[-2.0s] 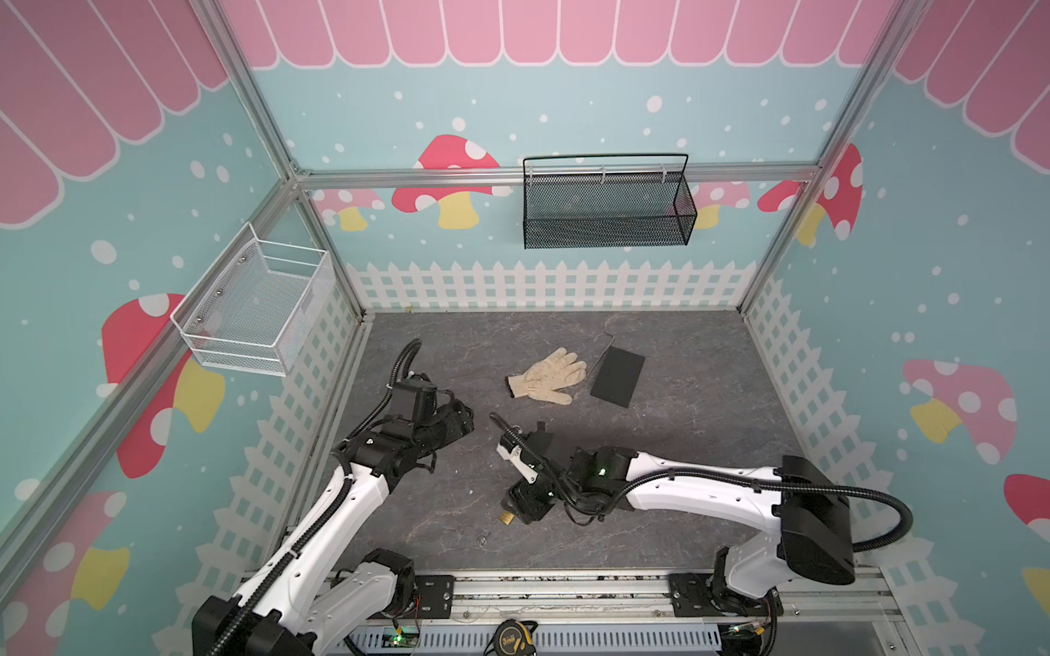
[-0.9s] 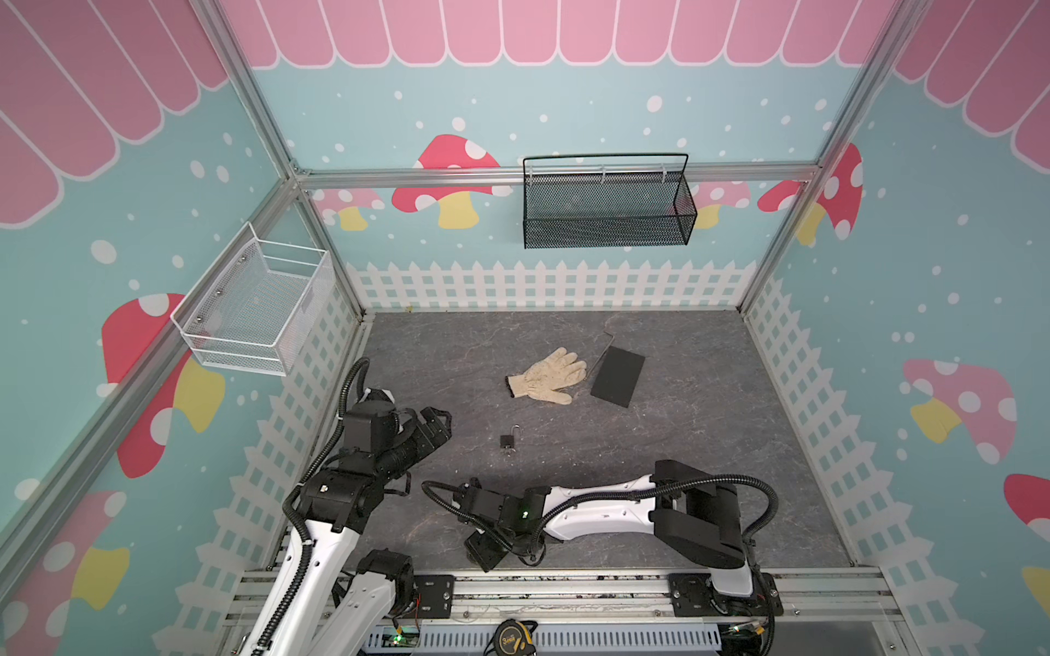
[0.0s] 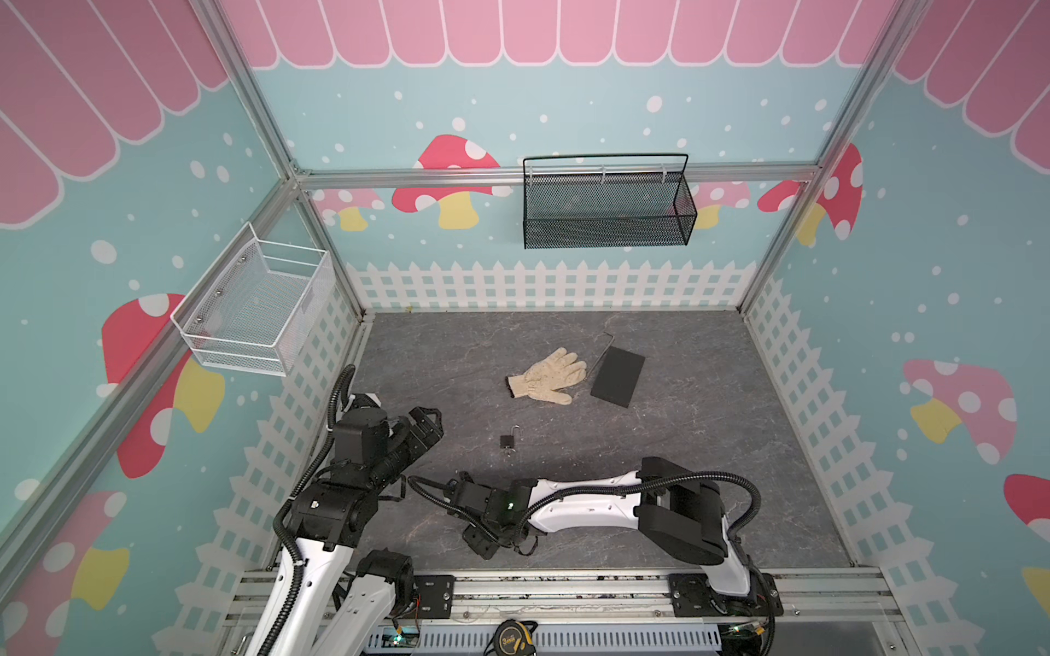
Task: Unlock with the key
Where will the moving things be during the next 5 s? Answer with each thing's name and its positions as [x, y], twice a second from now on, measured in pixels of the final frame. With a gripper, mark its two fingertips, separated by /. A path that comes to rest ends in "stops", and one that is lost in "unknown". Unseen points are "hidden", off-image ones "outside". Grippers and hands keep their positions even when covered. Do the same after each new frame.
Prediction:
small silver key: hidden hidden hidden hidden hidden hidden hidden [518, 423] [540, 403] stops
robot's left gripper: [405, 441]/[438, 413] [401, 443]/[432, 414] [391, 447]/[420, 415] [390, 448]/[419, 416] [391, 450]/[419, 416] [390, 450]/[418, 416] [404, 450]/[430, 422] [465, 417]/[489, 409] [509, 409]/[529, 418] [539, 402]/[551, 412] [550, 403]/[553, 407]
robot's right gripper: [473, 542]/[485, 527] [488, 544]/[501, 527] [473, 544]/[482, 529] [474, 542]/[478, 535] [476, 541]/[478, 539] [491, 525]/[491, 524] [504, 479]/[504, 477] [520, 423]/[521, 422] [542, 405]/[543, 404] stops

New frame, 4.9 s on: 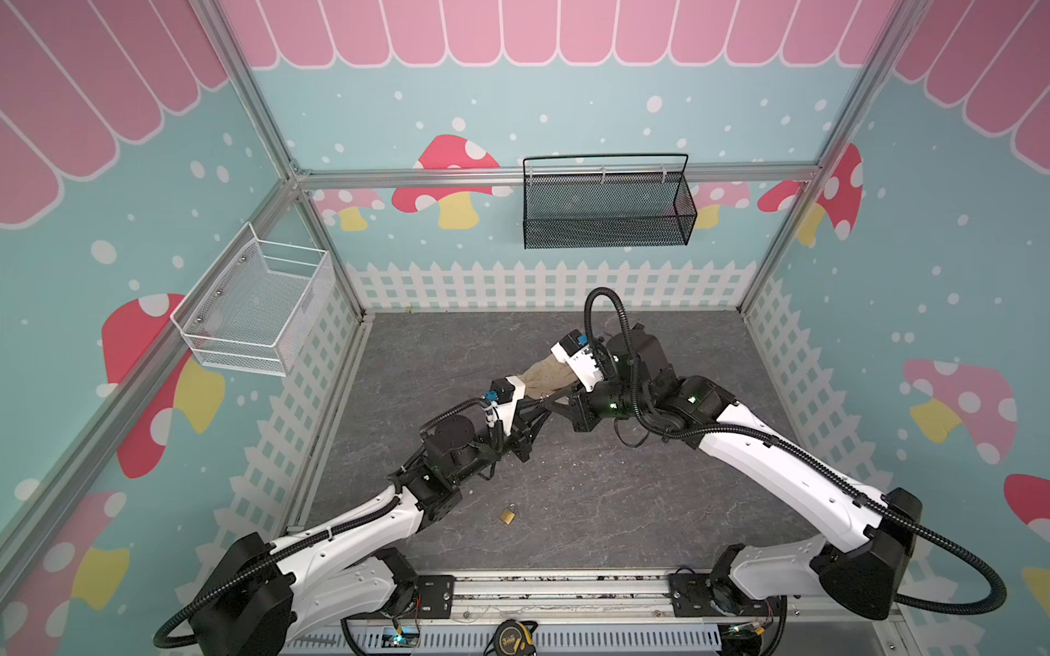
small silver key: [543, 403] [545, 402] [552, 397] [557, 397] [563, 397] [568, 395] [571, 390] [574, 380] [582, 362] [585, 356] [585, 353]
robot's left gripper: [549, 403]/[553, 407] [551, 405]/[552, 405] [559, 405]/[560, 406] [568, 408]/[569, 408] [575, 408]/[575, 409] [579, 409]/[579, 410] [580, 407]/[580, 407] [571, 392]/[581, 408] [549, 382]/[565, 387] [561, 373]/[570, 368] [574, 363]/[578, 360]
robot's right gripper: [546, 403]/[546, 403] [546, 402]/[547, 402] [547, 396]/[556, 388] [558, 401]/[565, 390] [563, 400]/[565, 393] [567, 399]/[568, 396] [569, 395]/[569, 394] [571, 381]/[571, 381] [580, 362]/[580, 362] [582, 351]/[582, 351] [583, 348]/[583, 348]

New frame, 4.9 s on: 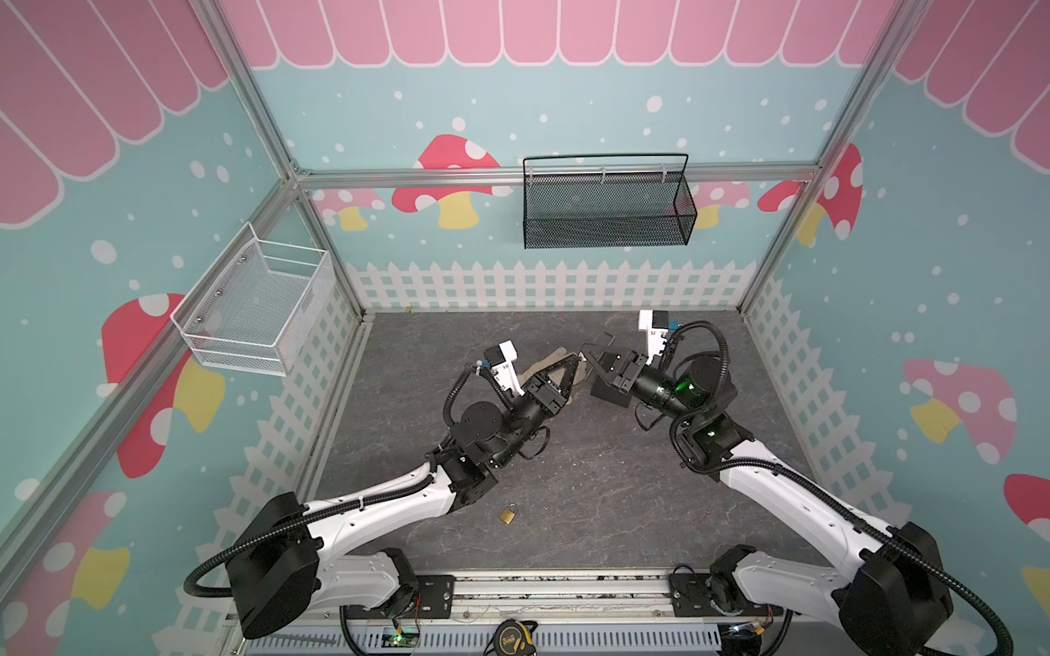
small silver key: [586, 353] [584, 353] [586, 355] [585, 363] [573, 387] [559, 394] [559, 394] [558, 394] [562, 398] [573, 416] [577, 427]
robot's left gripper: [572, 363]/[577, 359] [576, 360]/[578, 358] [576, 357]/[576, 357] [553, 352]/[553, 352] [550, 382]/[551, 382] [557, 382]/[557, 382] [563, 385]/[563, 385] [563, 386]/[563, 386] [552, 377]/[565, 386] [512, 435]/[537, 436] [505, 492]/[533, 492]
robot's right gripper: [583, 347]/[583, 348] [581, 348]/[581, 349] [583, 347]/[583, 347] [588, 359]/[591, 357] [574, 386]/[575, 375] [563, 395]/[562, 385] [562, 397]/[561, 393] [561, 397]/[561, 396] [564, 398]/[564, 398] [574, 424]/[574, 424] [579, 445]/[580, 445]

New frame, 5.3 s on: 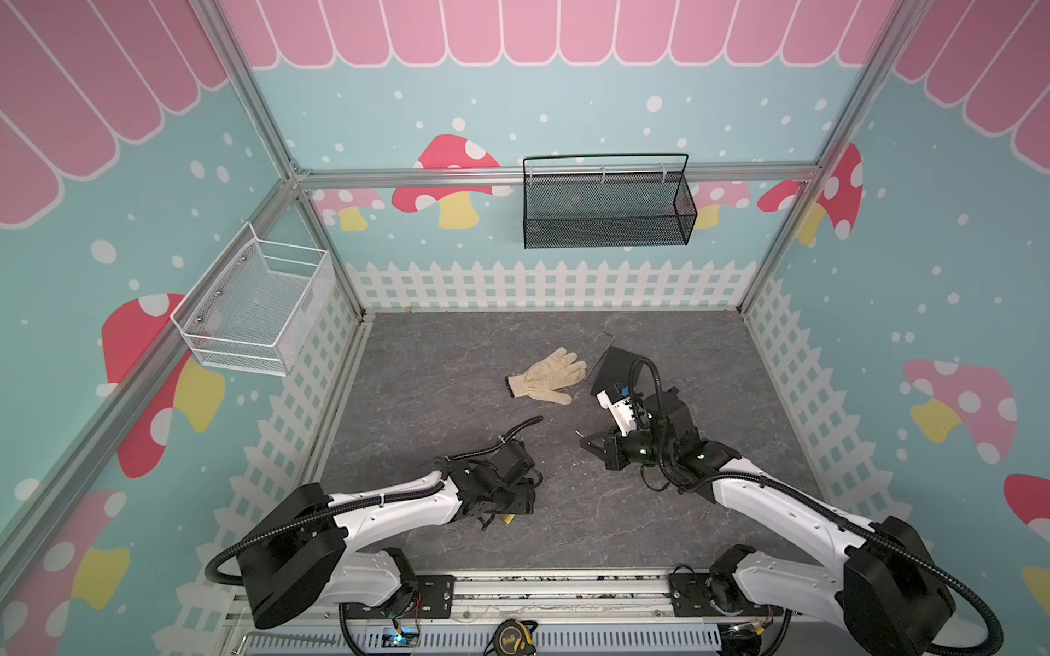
small silver key: [579, 435] [577, 437] [575, 438] [572, 438] [571, 438] [572, 438] [573, 439] [566, 445] [559, 448] stops
robot's left gripper: [505, 497]/[533, 498] [513, 506]/[538, 506] [503, 513]/[529, 513] [507, 521]/[526, 520] [508, 526]/[521, 524] [511, 525]/[518, 524] [522, 466]/[528, 462] [541, 430]/[547, 426] stops
robot's right gripper: [581, 443]/[582, 443] [580, 446]/[581, 445] [579, 446]/[579, 446] [576, 447]/[577, 446] [575, 448]/[576, 448] [575, 449]/[576, 448] [572, 451]/[573, 451] [557, 459]/[557, 459] [554, 449]/[554, 450] [550, 443]/[551, 443] [547, 442]/[548, 442]

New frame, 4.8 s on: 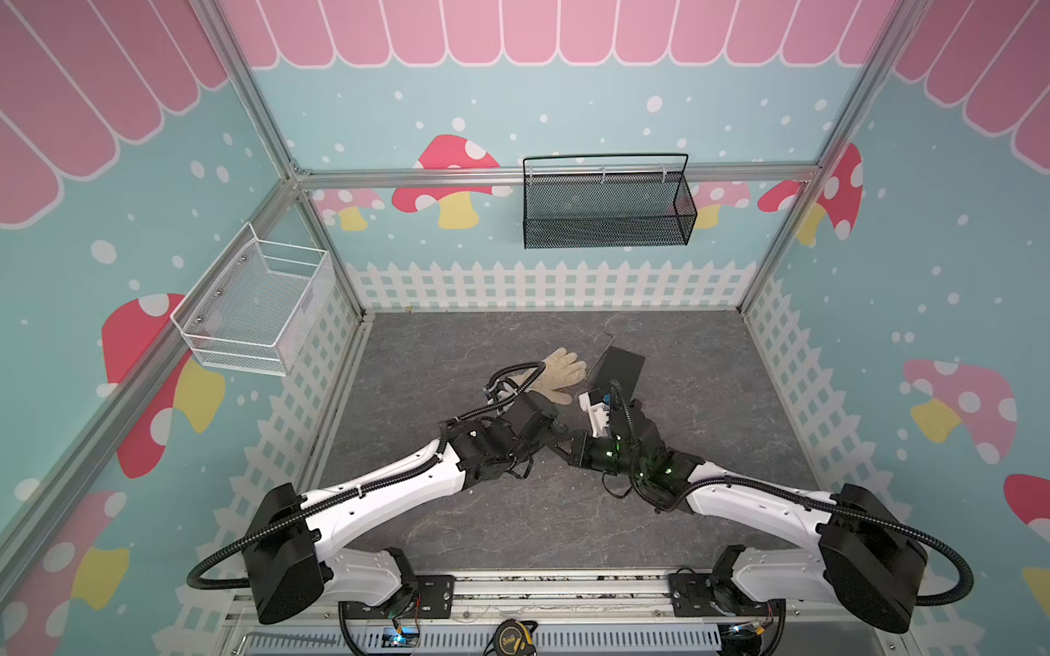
small silver key: [553, 443] hidden hidden hidden hidden hidden [559, 426] [558, 425] [558, 424] [559, 419] [558, 412]
robot's left gripper: [540, 426]/[546, 422] [540, 425]/[545, 421] [540, 425]/[546, 421] [543, 422]/[549, 419] [547, 412]/[553, 408] [546, 411]/[552, 408] [549, 411]/[555, 408] [549, 412]/[555, 409] [548, 412]/[554, 409] [547, 406]/[553, 403] [549, 402]/[555, 399]
robot's right gripper: [548, 443]/[549, 443] [546, 441]/[547, 441] [544, 438]/[545, 438] [544, 432]/[545, 433] [548, 434]/[552, 434] [556, 428]/[558, 428] [555, 426]/[556, 426] [554, 424]/[555, 424] [554, 425]/[554, 425] [556, 424]/[562, 423] [556, 412]/[561, 413]

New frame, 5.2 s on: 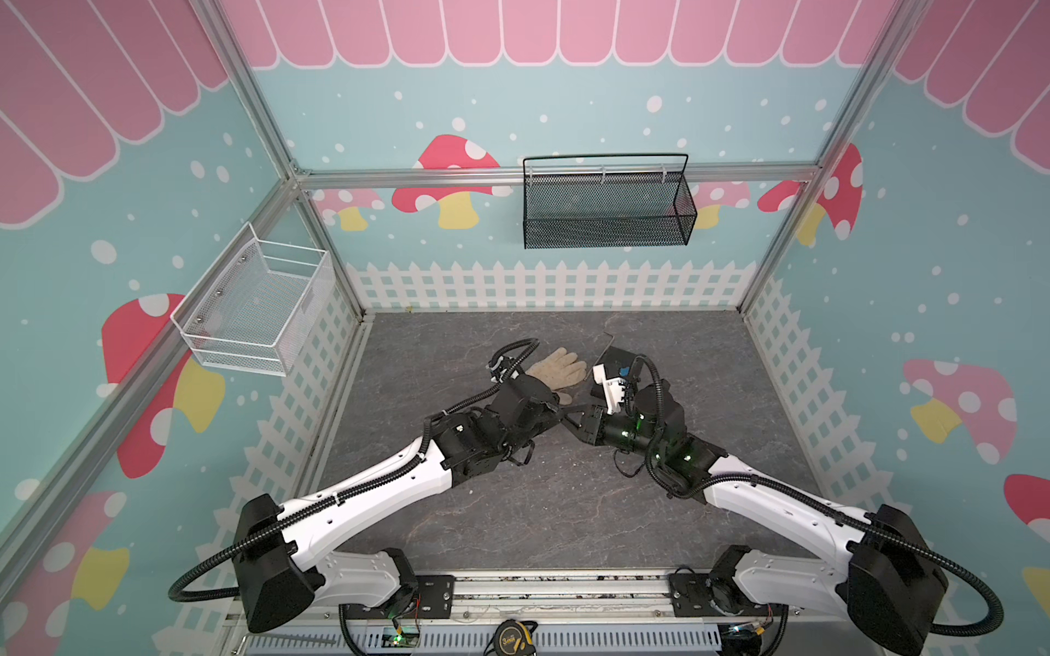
small silver key: [558, 410] [559, 407] [561, 403] [562, 399] [562, 396] [559, 390] [549, 380] [545, 374] [546, 378] [555, 385] hidden
robot's right gripper: [555, 412]/[559, 413] [554, 408]/[556, 409] [555, 406]/[555, 406] [557, 399]/[558, 399] [558, 398]/[558, 398] [561, 391]/[569, 389] [551, 380]/[566, 372] [542, 374]/[561, 362] [548, 373]/[568, 360] [553, 381]/[574, 366] [599, 389]/[624, 380]

